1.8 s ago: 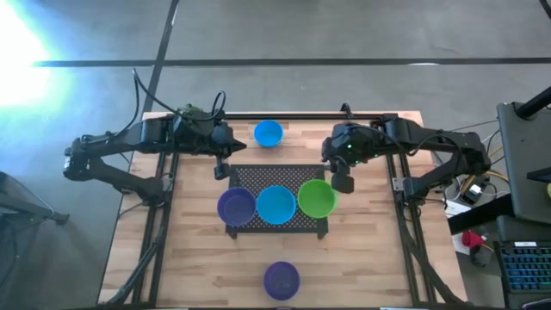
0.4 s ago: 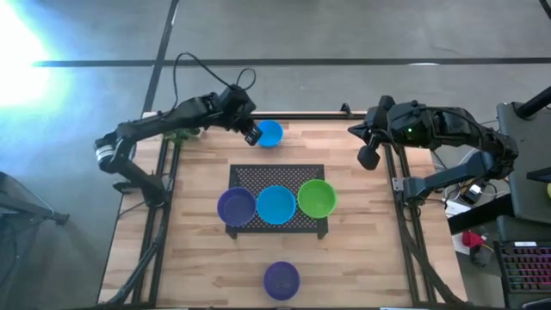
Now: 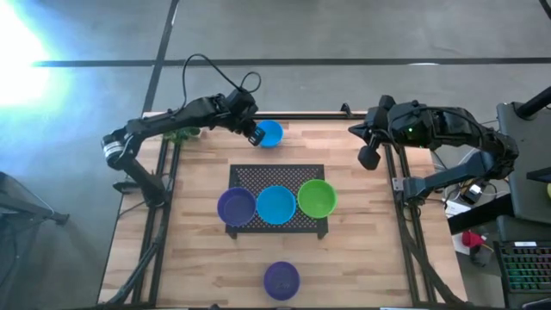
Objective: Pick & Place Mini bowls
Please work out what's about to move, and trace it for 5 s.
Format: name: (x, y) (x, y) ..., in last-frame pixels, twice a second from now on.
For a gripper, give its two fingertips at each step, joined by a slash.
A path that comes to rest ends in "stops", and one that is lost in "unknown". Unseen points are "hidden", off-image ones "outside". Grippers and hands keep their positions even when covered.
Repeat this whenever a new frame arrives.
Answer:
blue mini bowl: (269, 133) (269, 133) (269, 133) (269, 133) (269, 133) (270, 133) (270, 133) (270, 134) (270, 136) (267, 126) (255, 124)
robot's left gripper: (254, 128)/(254, 128) (249, 131)/(252, 133) (250, 138)/(253, 140) (253, 140)/(256, 142) (253, 141)/(256, 142) (254, 137)/(258, 138) (253, 135)/(257, 136) (255, 136)/(258, 137) (255, 135)/(256, 135) (254, 124)/(254, 124) (241, 112)/(241, 112)

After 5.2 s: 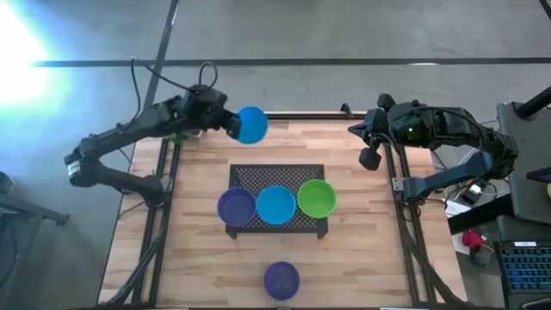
blue mini bowl: (250, 125) (258, 154) (267, 184) (271, 198) (273, 201) stops
robot's left gripper: (238, 116)/(238, 116) (253, 139)/(253, 139) (267, 170)/(267, 170) (273, 181)/(273, 181) (270, 183)/(270, 184) (271, 179)/(272, 184) (272, 193)/(271, 198) (262, 238)/(260, 244) (267, 258)/(265, 264) stops

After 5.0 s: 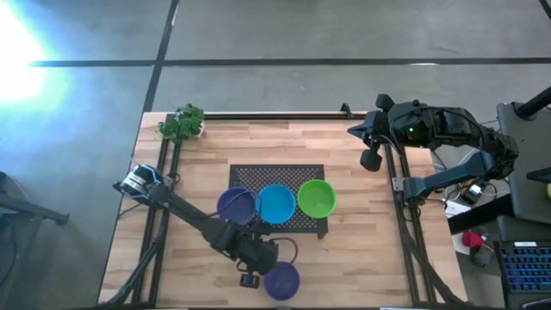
purple mini bowl: (282, 281) (282, 281) (282, 281) (282, 281) (282, 281) (282, 281) (280, 280) (275, 278) (270, 283) (272, 294) (267, 278)
robot's left gripper: (267, 258)/(266, 263) (265, 264)/(264, 269) (264, 268)/(263, 274) (261, 276)/(261, 283) (260, 270)/(263, 274) (262, 267)/(266, 271) (263, 267)/(266, 270) (261, 267)/(265, 270) (261, 271)/(262, 272) (268, 288)/(268, 288) (270, 269)/(270, 269)

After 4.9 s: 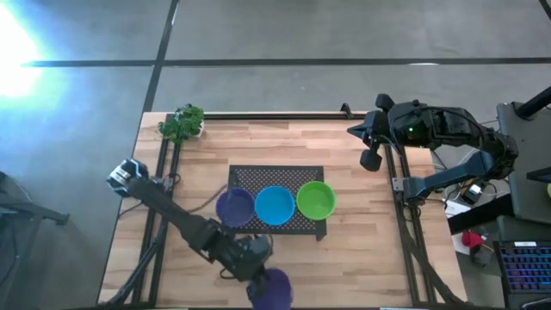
purple mini bowl: (270, 290) (255, 228) (234, 201) (231, 201) (233, 208) (237, 213) (238, 218) stops
purple mini bowl: (235, 208) (235, 208) (235, 208) (235, 208) (235, 209) (237, 213) (238, 218) stops
robot's left gripper: (270, 279)/(270, 279) (251, 218)/(251, 218) (227, 186)/(227, 186) (220, 186)/(220, 186) (223, 194)/(224, 194) (231, 196)/(232, 197) (230, 199)/(232, 203) (237, 183)/(238, 187) (250, 183)/(250, 188) (247, 168)/(247, 168) (230, 163)/(230, 163)
robot's right gripper: (348, 131)/(348, 131) (348, 131)/(348, 131) (348, 131)/(348, 131) (348, 131)/(348, 131) (348, 131)/(348, 131) (347, 131)/(347, 131) (347, 131)/(347, 131) (349, 129)/(349, 129) (356, 135)/(356, 135) (373, 147)/(373, 147) (393, 153)/(393, 153)

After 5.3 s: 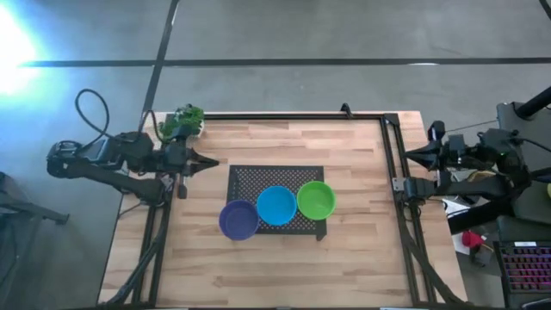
robot's left gripper: (220, 162)/(220, 162) (206, 160)/(206, 160) (193, 157)/(193, 157) (184, 156)/(184, 156) (172, 152)/(172, 152) (177, 155)/(177, 155) (195, 164)/(195, 164) (204, 171)/(204, 171) (211, 177)/(211, 177) (216, 182)/(216, 182) (216, 182)/(216, 182)
robot's right gripper: (400, 155)/(400, 155) (415, 156)/(415, 156) (415, 156)/(415, 156) (414, 155)/(414, 155) (407, 156)/(407, 156) (400, 155)/(400, 155) (379, 160)/(379, 160) (370, 163)/(370, 163) (359, 163)/(359, 163) (355, 165)/(355, 165) (349, 167)/(349, 167)

